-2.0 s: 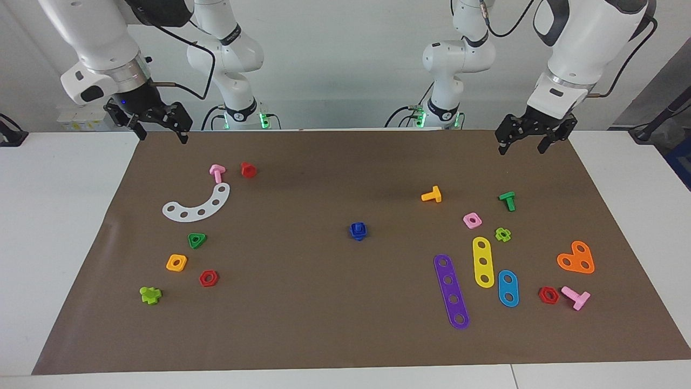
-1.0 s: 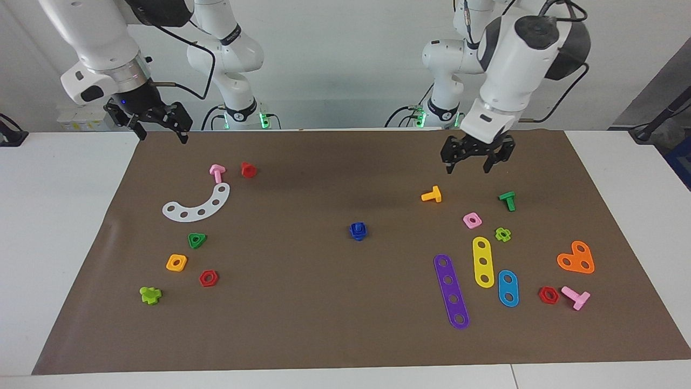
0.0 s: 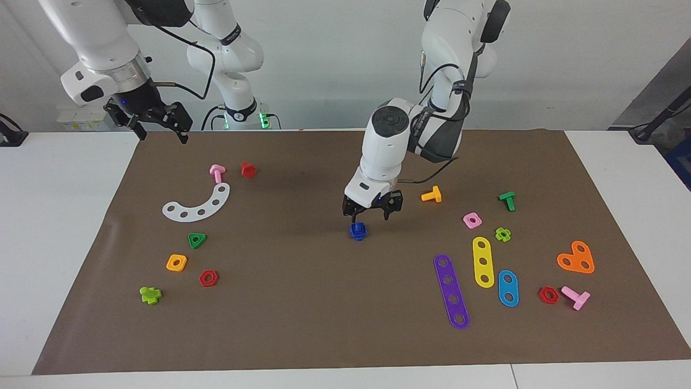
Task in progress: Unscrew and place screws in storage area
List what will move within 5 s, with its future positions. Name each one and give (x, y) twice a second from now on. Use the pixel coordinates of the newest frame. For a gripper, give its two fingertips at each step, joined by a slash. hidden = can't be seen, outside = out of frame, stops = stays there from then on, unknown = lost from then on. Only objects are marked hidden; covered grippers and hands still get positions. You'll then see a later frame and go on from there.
blue square nut: (357, 229) (357, 229) (357, 229) (357, 229) (358, 229) (358, 229) (359, 229) (360, 228) (361, 225) (391, 235) (434, 237)
robot's left gripper: (353, 222)/(383, 219) (349, 233)/(377, 231) (344, 231)/(371, 230) (344, 229)/(368, 228) (348, 229)/(366, 228) (349, 229)/(365, 228) (351, 229)/(365, 229) (351, 229)/(365, 228) (353, 223)/(368, 222) (383, 234)/(398, 232) (429, 232)/(444, 233)

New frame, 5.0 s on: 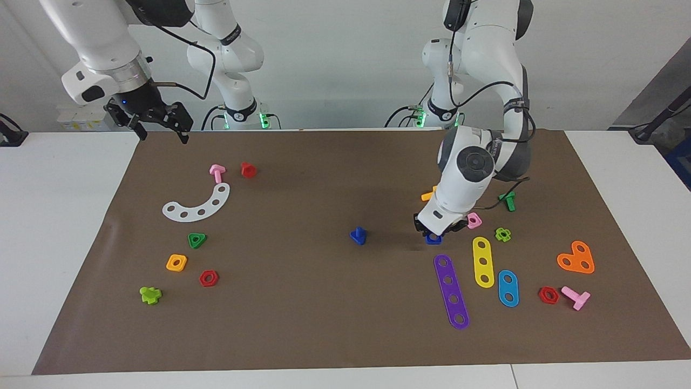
blue square nut: (433, 237) (445, 235) stops
blue triangle-head screw: (358, 236) (358, 236) (358, 236) (358, 236) (358, 236) (358, 236) (359, 236) (350, 234) (317, 231) (254, 247) (220, 247)
robot's left gripper: (427, 233)/(442, 233) (439, 231)/(456, 233) (448, 226)/(479, 228) (493, 196)/(527, 195) (513, 151)/(548, 149) (513, 154)/(549, 153) (516, 156)/(551, 153) (522, 150)/(558, 148) stops
robot's right gripper: (145, 137)/(184, 140) (178, 156)/(216, 157) (287, 204)/(320, 207) (339, 222)/(369, 224) (345, 232)/(370, 233) (352, 234)/(369, 234) (355, 235)/(365, 235) (356, 235)/(362, 235) (296, 229)/(303, 230) (227, 249)/(234, 249) (212, 246)/(219, 246)

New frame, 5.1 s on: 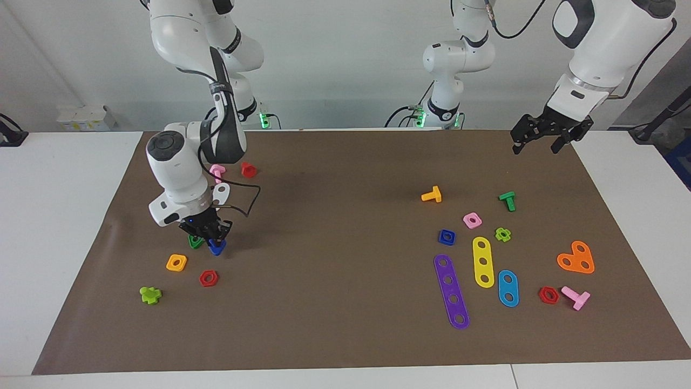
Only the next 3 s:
robot's right gripper: (211, 241)/(218, 242) (218, 238)/(224, 239) (204, 238)/(228, 240) (163, 189)/(198, 191) (142, 134)/(181, 137) (144, 138)/(183, 140) (143, 140)/(182, 142)

